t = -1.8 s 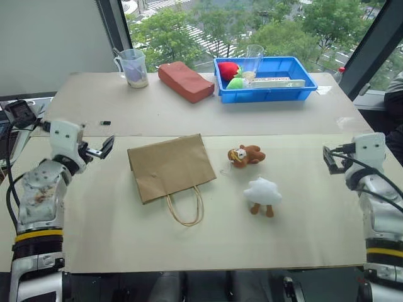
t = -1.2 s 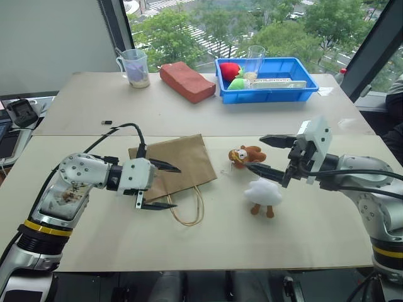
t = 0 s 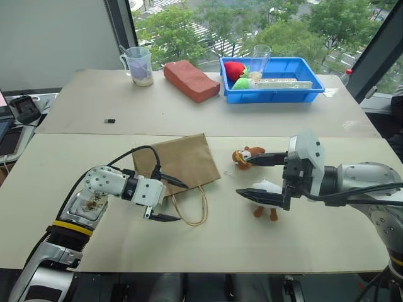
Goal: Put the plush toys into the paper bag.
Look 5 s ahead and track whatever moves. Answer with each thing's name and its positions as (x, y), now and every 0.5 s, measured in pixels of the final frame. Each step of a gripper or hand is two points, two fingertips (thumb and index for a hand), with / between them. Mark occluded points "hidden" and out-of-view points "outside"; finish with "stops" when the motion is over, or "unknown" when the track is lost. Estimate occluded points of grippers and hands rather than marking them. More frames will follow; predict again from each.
brown paper bag: (177, 167) (177, 166) (177, 164) (177, 160) (177, 156) (174, 154) (167, 148) (159, 128) (159, 130) (171, 147) (178, 153)
brown plush toy: (250, 158) (251, 158) (251, 158) (251, 158) (250, 157) (249, 157) (243, 157) (241, 157) (245, 157) (254, 158) (256, 158)
clear bottle with red cap: (344, 81) (345, 81) (345, 81) (344, 80) (343, 79) (339, 77) (331, 74) stops
left gripper: (188, 187)/(181, 219) (195, 188)/(186, 220) (201, 192)/(195, 211) (203, 181)/(201, 183) (202, 153)/(201, 156) (201, 142)/(200, 145) (190, 116)/(190, 120) (154, 51)/(156, 55) (158, 53)/(159, 58) (187, 94)/(187, 97) (208, 112)/(208, 115)
right gripper: (246, 160)/(236, 191) (245, 159)/(234, 190) (244, 158)/(231, 187) (243, 161)/(228, 186) (223, 164)/(214, 177) (192, 162)/(190, 164) (184, 164)/(181, 167) (185, 158)/(183, 161) (192, 157)/(189, 160) (203, 161)/(201, 164) (196, 161)/(194, 163)

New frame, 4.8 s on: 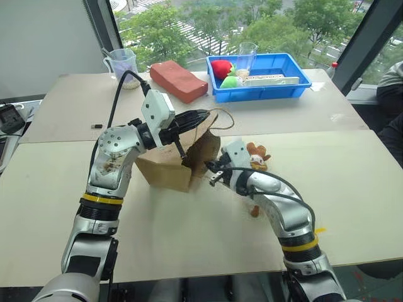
brown paper bag: (179, 154) (177, 153) (169, 143) (171, 125) (173, 131) (178, 132) (181, 134) (186, 133) (184, 134) (178, 136) (177, 136)
white cloud plush toy: (261, 196) (263, 196) (260, 196) (260, 196) (260, 196) (262, 197) (264, 197) (264, 198) (232, 156) (192, 139) (180, 138)
clear bottle with red cap: (330, 74) (331, 74) (324, 72) (325, 72) (325, 69) (328, 70) (330, 71) (336, 73) (337, 77) (344, 88) (336, 81)
left gripper: (209, 111)/(210, 114) (206, 114)/(207, 117) (173, 72)/(174, 75) (149, 30)/(151, 34) (170, 77)/(171, 80) (179, 87)/(180, 90) (182, 91)/(183, 94) (184, 94)/(184, 97) (189, 93)/(190, 96) (198, 93)/(198, 96) (196, 93)/(197, 96)
right gripper: (207, 162)/(205, 164) (180, 160)/(178, 162) (177, 159)/(174, 162) (179, 150)/(176, 154) (173, 137)/(170, 139) (226, 132)/(210, 146) (283, 184)/(267, 202) (273, 194)/(261, 201) (238, 157)/(230, 160) (189, 140)/(185, 145) (201, 140)/(193, 147)
human hand: outside outside outside outside outside outside outside (345, 72)/(348, 59) (340, 74)/(338, 68) (350, 79)/(343, 76) (340, 73)/(336, 69)

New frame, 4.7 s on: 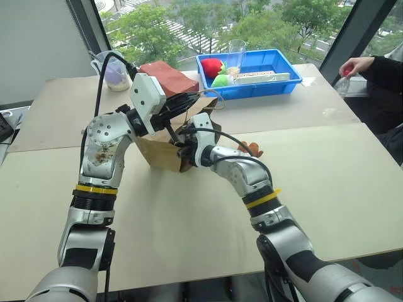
white cloud plush toy: (180, 137) (179, 139) (179, 141) (180, 140) (180, 140) (179, 141) (180, 143) (180, 144) (180, 144) (182, 143) (187, 142)
brown plush toy: (249, 157) (248, 157) (248, 157) (249, 156) (230, 139) (205, 135) (198, 136) (197, 138) (198, 142) (200, 142) (202, 137)
clear bottle with red cap: (341, 87) (332, 78) (323, 69) (325, 69) (326, 69) (325, 69) (324, 68) (322, 68) (323, 68) (326, 69) (329, 70)
left gripper: (199, 93)/(200, 96) (195, 93)/(195, 97) (190, 94)/(191, 98) (188, 95)/(188, 98) (188, 97)/(188, 100) (191, 95)/(192, 98) (196, 96)/(197, 99) (199, 98)/(200, 101) (199, 99)/(199, 102) (198, 98)/(199, 101) (199, 90)/(199, 93)
right gripper: (177, 137)/(173, 142) (218, 143)/(206, 150) (258, 148)/(239, 159) (256, 156)/(246, 163) (234, 143)/(228, 147) (209, 141)/(204, 144) (200, 139)/(196, 141) (204, 137)/(194, 146) (211, 150)/(197, 164) (219, 168)/(204, 184) (221, 163)/(214, 170)
human hand: (347, 77)/(341, 74) (336, 70)/(332, 66) (324, 64)/(324, 58) outside outside outside outside outside outside outside outside

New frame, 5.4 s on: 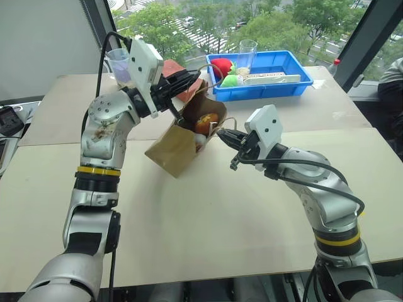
brown paper bag: (186, 134) (192, 140) (185, 144) (180, 148) (182, 148) (187, 147) (190, 146) (190, 144) stops
white cloud plush toy: (196, 142) hidden hidden hidden hidden hidden (186, 153) (185, 152) (185, 150) hidden hidden
brown plush toy: (206, 125) hidden hidden (190, 131) (191, 133) (195, 134) (197, 136) stops
clear bottle with red cap: (332, 70) (327, 69) (323, 68) (318, 67) (320, 68) (326, 69) (331, 70) stops
left gripper: (199, 70)/(200, 74) (212, 75)/(213, 79) (193, 89)/(199, 99) (173, 103)/(186, 123) (162, 118)/(179, 140) (161, 137)/(178, 160) (159, 150)/(177, 173) (154, 141)/(175, 165) (151, 136)/(173, 158) (149, 133)/(172, 153) (161, 136)/(180, 153)
right gripper: (220, 129)/(217, 132) (205, 104)/(202, 108) (196, 110)/(192, 119) (191, 114)/(185, 131) (202, 113)/(192, 141) (212, 119)/(205, 151) (220, 125)/(215, 159) (220, 128)/(213, 164) (220, 127)/(214, 162) (221, 126)/(214, 160) (220, 124)/(212, 159)

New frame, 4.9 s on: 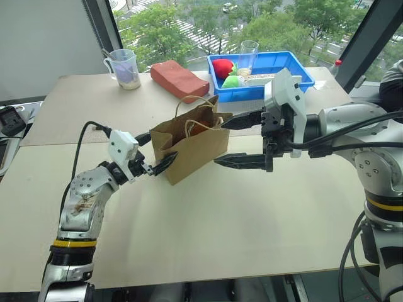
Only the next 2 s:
brown paper bag: (191, 142) (197, 144) (205, 148) (223, 172) (230, 182)
left gripper: (156, 133)/(178, 152) (176, 145)/(186, 154) (187, 151)/(189, 153) (199, 167)/(201, 174) (203, 166)/(206, 186)
right gripper: (221, 126)/(213, 160) (217, 115)/(210, 153) (227, 101)/(220, 140) (246, 107)/(242, 146) (253, 109)/(251, 147)

